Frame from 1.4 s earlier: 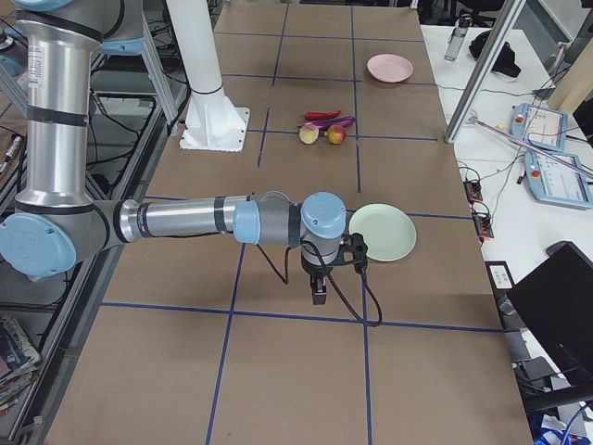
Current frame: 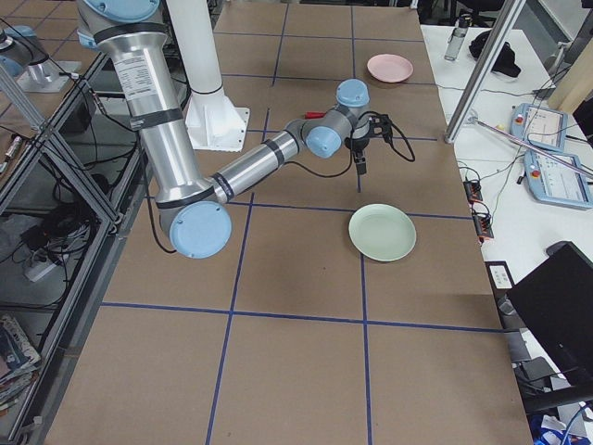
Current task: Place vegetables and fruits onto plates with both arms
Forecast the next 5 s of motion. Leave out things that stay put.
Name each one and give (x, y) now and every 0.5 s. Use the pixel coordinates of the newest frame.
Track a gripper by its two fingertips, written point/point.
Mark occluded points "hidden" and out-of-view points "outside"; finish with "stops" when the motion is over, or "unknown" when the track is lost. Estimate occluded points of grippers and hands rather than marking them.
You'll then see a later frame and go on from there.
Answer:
red-yellow pomegranate: hidden hidden hidden (335, 134) (340, 135) (354, 147) (366, 198) (376, 237) (383, 242) (388, 245) (389, 245)
robot's right gripper: (357, 153)/(361, 175) (355, 117)/(356, 134) (346, 116)/(347, 129) (339, 126)/(340, 138) (337, 130)/(337, 141) (357, 135)/(358, 146) (377, 190)/(383, 203) (372, 235)/(380, 250) (373, 220)/(384, 241) (364, 159)/(370, 179) (330, 121)/(329, 137)

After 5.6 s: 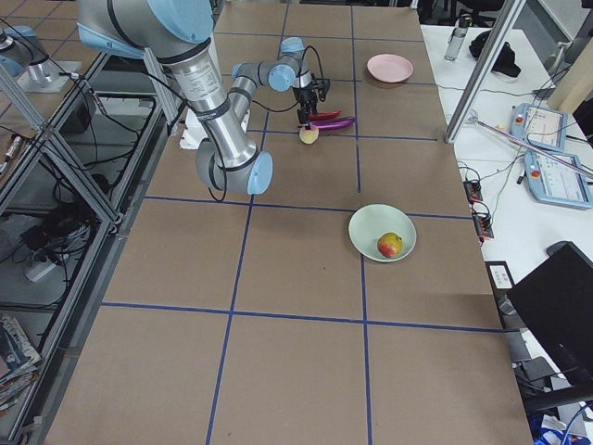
pale yellow-pink peach: (309, 133) (309, 133) (309, 134) (309, 135) (319, 133) (338, 150) (357, 185) (360, 200) (364, 214) (366, 224) (366, 224)
robot's right gripper: (315, 117)/(309, 130) (316, 122)/(309, 134) (313, 127)/(306, 137) (310, 130)/(304, 140) (316, 126)/(313, 135) (338, 137)/(339, 148) (353, 182)/(359, 195) (365, 210)/(372, 225) (367, 208)/(376, 226) (380, 201)/(387, 224) (359, 249)/(366, 277)

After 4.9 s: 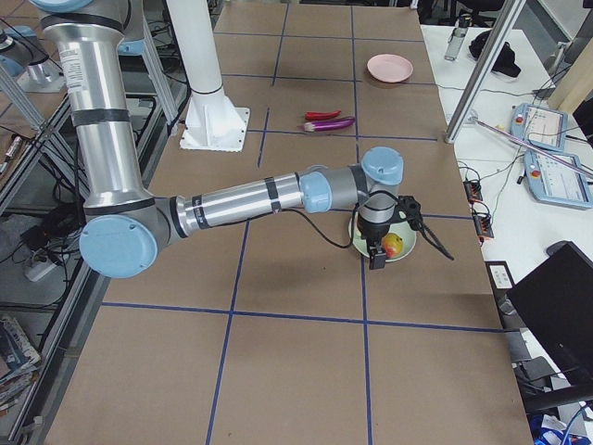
purple eggplant: (330, 124) (330, 124) (330, 124) (330, 124) (330, 124) (330, 124) (330, 124) (332, 123) (344, 112) (371, 87) (394, 66)
robot's left gripper: outside outside outside/(344, 5) (341, 45)/(337, 53) (332, 89)/(334, 100) (330, 110)/(335, 122) (326, 117)/(329, 128) (324, 123)/(327, 132) (340, 114)/(342, 119) (379, 75)/(380, 80) (390, 69)/(390, 73)
robot's right gripper: (365, 238)/(373, 266) (314, 276)/(315, 308) (305, 270)/(303, 302) stops

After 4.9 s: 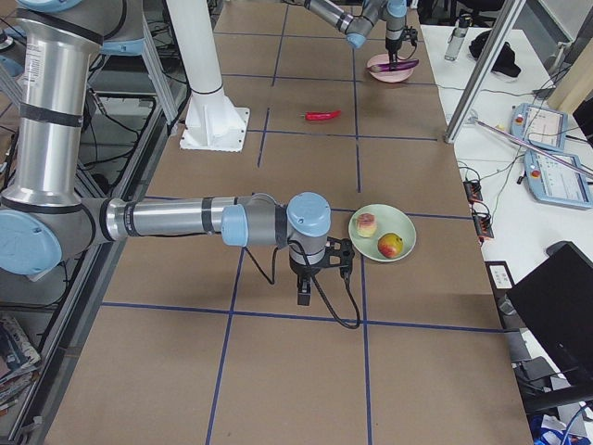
red chili pepper: (322, 115) (322, 115) (322, 115) (322, 115) (322, 115) (322, 115) (323, 114) (338, 101) (352, 89) (374, 71) (396, 54)
robot's left gripper: (390, 69)/(390, 73) (391, 67)/(392, 74) (394, 52)/(397, 63) (359, 79)/(363, 90) (323, 109)/(324, 121) (316, 112)/(317, 125) (315, 109)/(316, 122) (313, 114)/(313, 119) (331, 100)/(332, 103) (374, 62)/(375, 65) (390, 55)/(390, 58)

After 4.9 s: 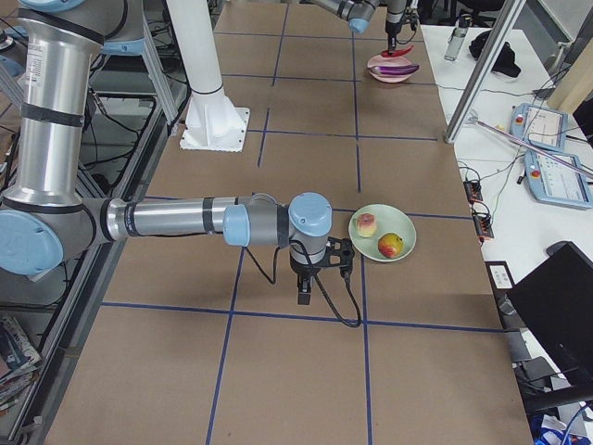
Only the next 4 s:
red chili pepper: (396, 53) (396, 58) (396, 62) stops
robot's left gripper: (389, 54)/(389, 57) (391, 56)/(391, 62) (387, 36)/(386, 45) outside/(380, 5) outside outside outside stops

